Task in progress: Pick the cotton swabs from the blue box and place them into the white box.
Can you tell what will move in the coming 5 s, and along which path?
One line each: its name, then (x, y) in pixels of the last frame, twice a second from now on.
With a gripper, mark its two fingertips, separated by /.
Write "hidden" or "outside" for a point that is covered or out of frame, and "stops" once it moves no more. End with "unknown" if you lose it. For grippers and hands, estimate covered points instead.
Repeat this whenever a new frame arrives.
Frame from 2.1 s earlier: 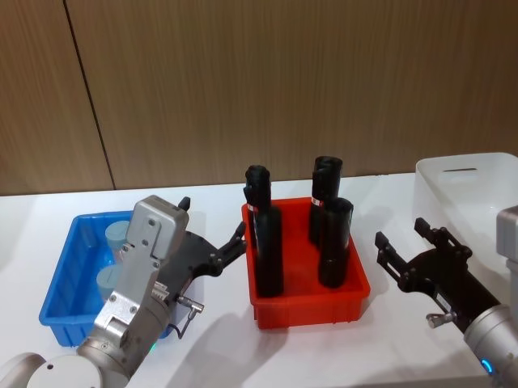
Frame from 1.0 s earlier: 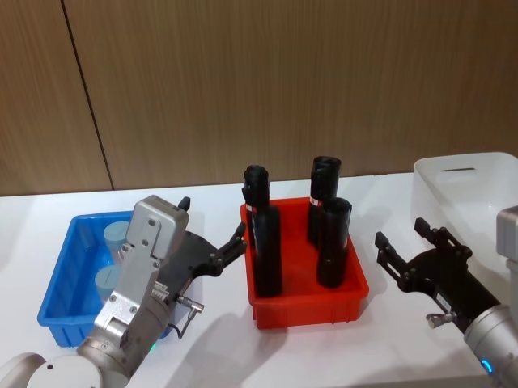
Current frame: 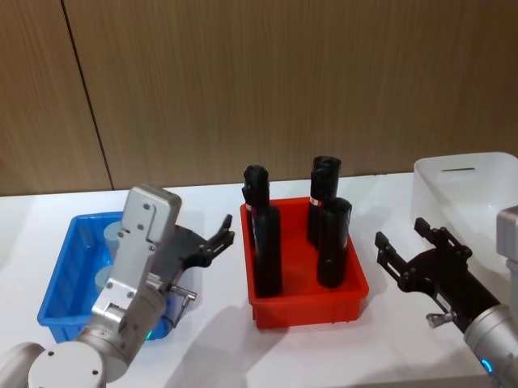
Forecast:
cotton swab jar with blue lid: (116, 288) (116, 288) (116, 288) (116, 288) (116, 288) (116, 288) (116, 288) (117, 287) (120, 267) (142, 236) (188, 216)
robot's left gripper: (173, 203)/(226, 224) (131, 223)/(184, 233) (100, 247)/(151, 251) (86, 259)/(136, 260) (87, 272)/(136, 272) (92, 279)/(139, 280) (94, 279)/(141, 283) (99, 280)/(133, 284) (98, 261)/(131, 266) (122, 222)/(155, 231) (171, 199)/(201, 213)

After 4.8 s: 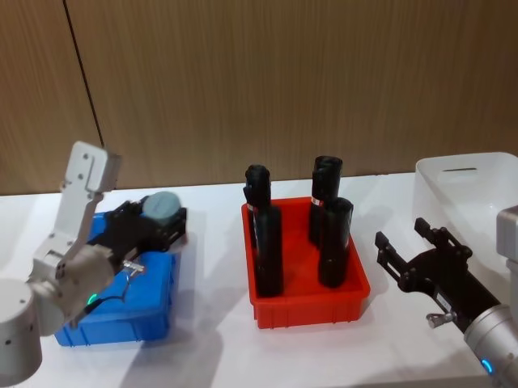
cotton swab jar with blue lid: (166, 221) (221, 210) (266, 204) (278, 203) (288, 202) stops
robot's left gripper: (147, 208)/(179, 219) (211, 189)/(240, 206) (257, 181)/(284, 202) (273, 179)/(299, 200) (278, 178)/(304, 200) stops
robot's right gripper: (379, 235)/(415, 222) (379, 235)/(415, 222) (379, 235)/(415, 222) (370, 240)/(405, 225) (340, 249)/(371, 232) (315, 241)/(345, 223) (294, 244)/(336, 216) (283, 243)/(324, 214) (274, 238)/(315, 210) (268, 232)/(308, 206) (269, 222)/(295, 206)

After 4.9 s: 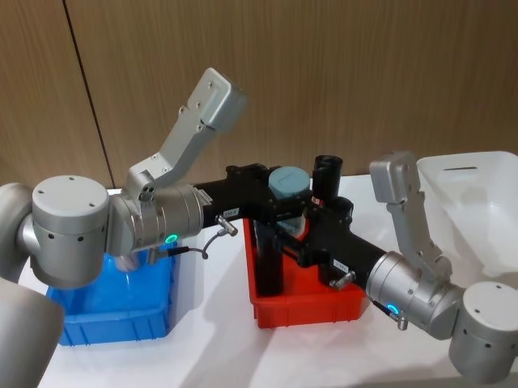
cotton swab jar with blue lid: (290, 202) (288, 199) (309, 199) (336, 200) (363, 200) (435, 193) (499, 202) (501, 241) (501, 247) stops
robot's right gripper: (269, 223)/(296, 206) (267, 219)/(293, 203) (267, 218)/(293, 201) (289, 222)/(315, 208) (343, 216)/(370, 206) (413, 202)/(442, 197) (481, 198)/(513, 195) (503, 196)/outside (510, 193)/outside stops

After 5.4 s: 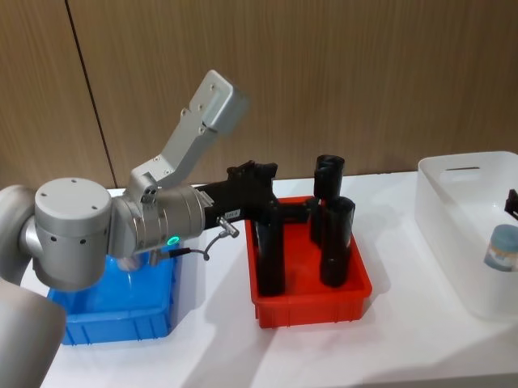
robot's left gripper: (271, 174)/(310, 207) (251, 181)/(293, 214) (228, 189)/(274, 219) (202, 200)/(252, 226) (187, 206)/(239, 230) stops
robot's right gripper: (510, 191)/outside (469, 202)/outside (421, 218)/(473, 205) (377, 236)/(429, 218) (372, 239)/(424, 220) (372, 239)/(424, 220) (372, 239)/(425, 220) (370, 232)/(418, 214) (353, 223)/(396, 208) (333, 215)/(371, 200) (317, 210)/(352, 194)

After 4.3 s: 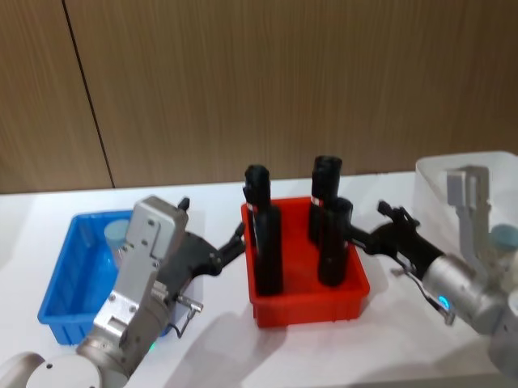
black roll of trash bags: (334, 242) (334, 242) (334, 242) (335, 233) (337, 221) (338, 209) (380, 176) (433, 147) (491, 149) (505, 174) (473, 231)
robot's right gripper: (341, 217)/(380, 203) (322, 212)/(358, 197) (313, 207)/(347, 192) (308, 209)/(334, 196) (308, 209)/(326, 199) (317, 179)/(333, 170) (353, 129)/(371, 121) (420, 100)/(441, 93) (489, 98)/(513, 92) (505, 107)/outside (503, 108)/outside

